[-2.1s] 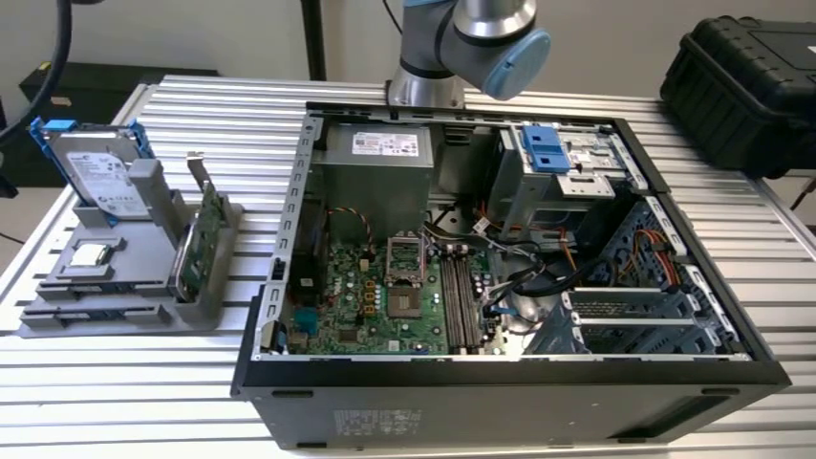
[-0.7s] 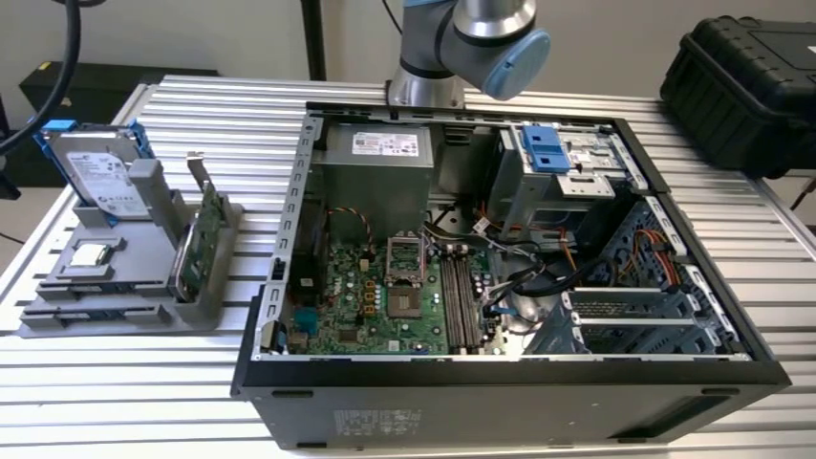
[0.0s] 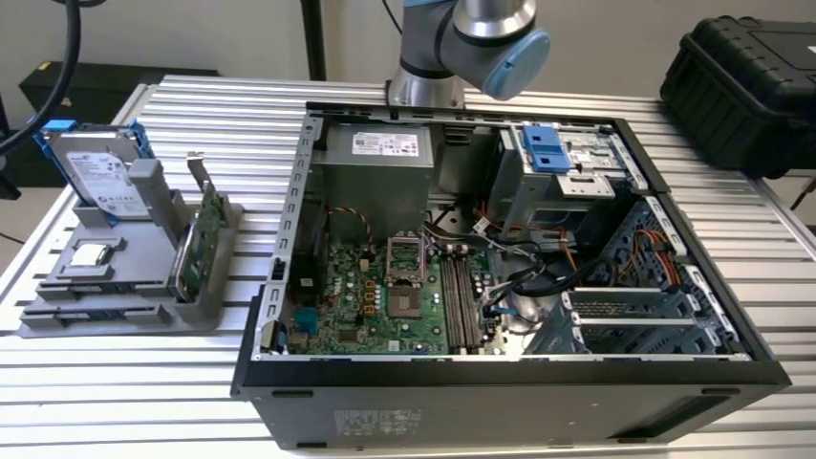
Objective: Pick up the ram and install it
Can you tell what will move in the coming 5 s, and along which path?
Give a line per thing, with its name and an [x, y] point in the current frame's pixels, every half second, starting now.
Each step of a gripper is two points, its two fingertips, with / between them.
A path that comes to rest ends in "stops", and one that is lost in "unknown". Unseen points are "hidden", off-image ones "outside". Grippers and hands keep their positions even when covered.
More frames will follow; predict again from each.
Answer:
gripper: outside/[18, 164] outside/[18, 165] outside/[20, 168] outside/[20, 171] outside/[23, 175] outside/[27, 181] outside/[34, 184] outside/[38, 185] outside/[42, 190] outside/[45, 194] outside/[46, 197]

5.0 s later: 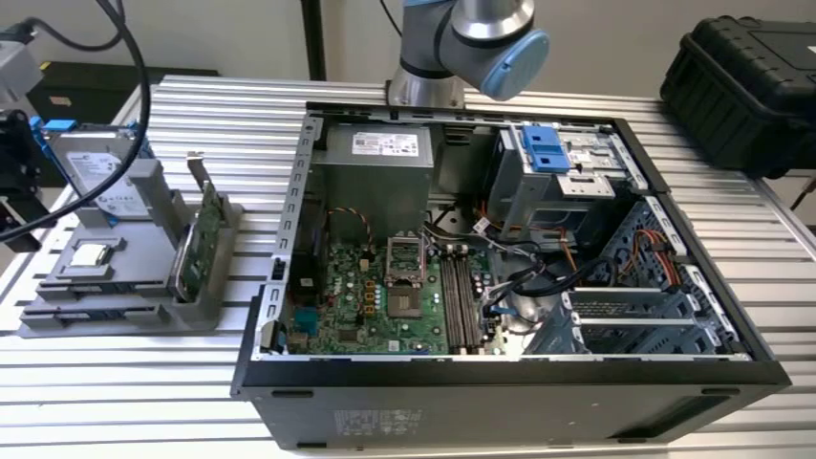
gripper: outside/[46, 197] [2, 270]/[48, 199] [4, 272]/[49, 201] [4, 272]/[49, 202] [6, 274]/[50, 203] [9, 278]/[52, 208] [12, 282]/[54, 212] [16, 287]/[57, 217] [20, 291]/[60, 221] stops

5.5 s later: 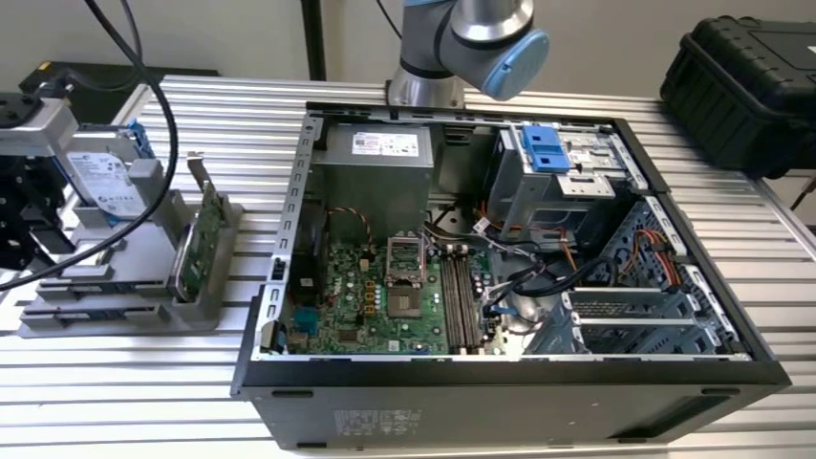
gripper: [24, 294]/[64, 225] [31, 299]/[69, 230] [33, 301]/[71, 232] [34, 302]/[71, 233] [38, 305]/[74, 236] [43, 309]/[78, 241] [47, 312]/[82, 244] [50, 314]/[84, 246] [53, 316]/[86, 248] stops

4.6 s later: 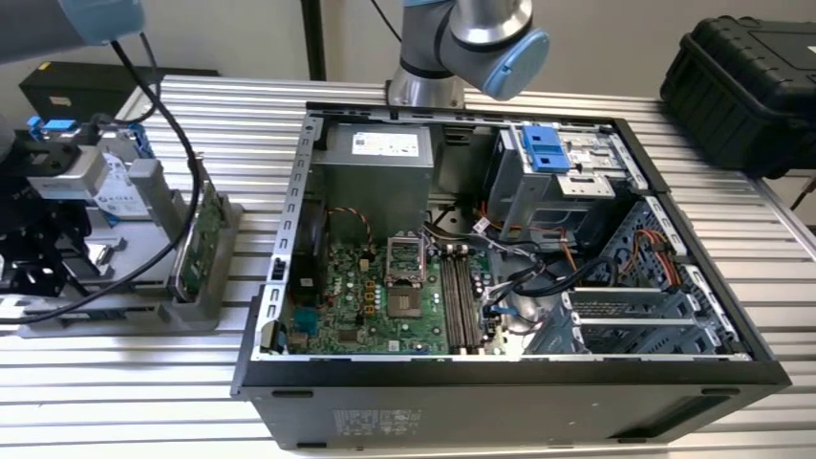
gripper: [56, 319]/[88, 251] [58, 320]/[90, 253] [61, 322]/[92, 255] [61, 326]/[93, 258] [62, 331]/[93, 263] [63, 335]/[94, 266] [64, 338]/[95, 270] [66, 340]/[96, 272] [68, 342]/[98, 274] stops

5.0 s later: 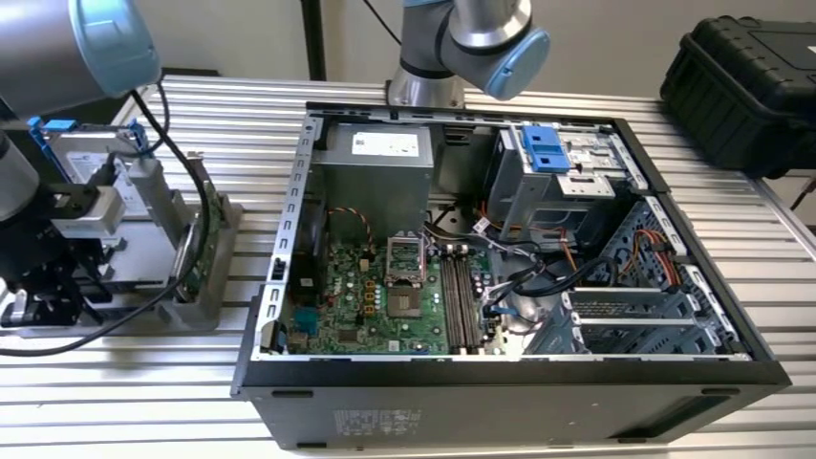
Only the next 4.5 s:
gripper: [71, 345]/[100, 277] [72, 346]/[101, 278] [73, 346]/[102, 279] [73, 347]/[102, 279] [73, 347]/[102, 279] [87, 328]/[97, 305] [95, 318]/[95, 318] stops

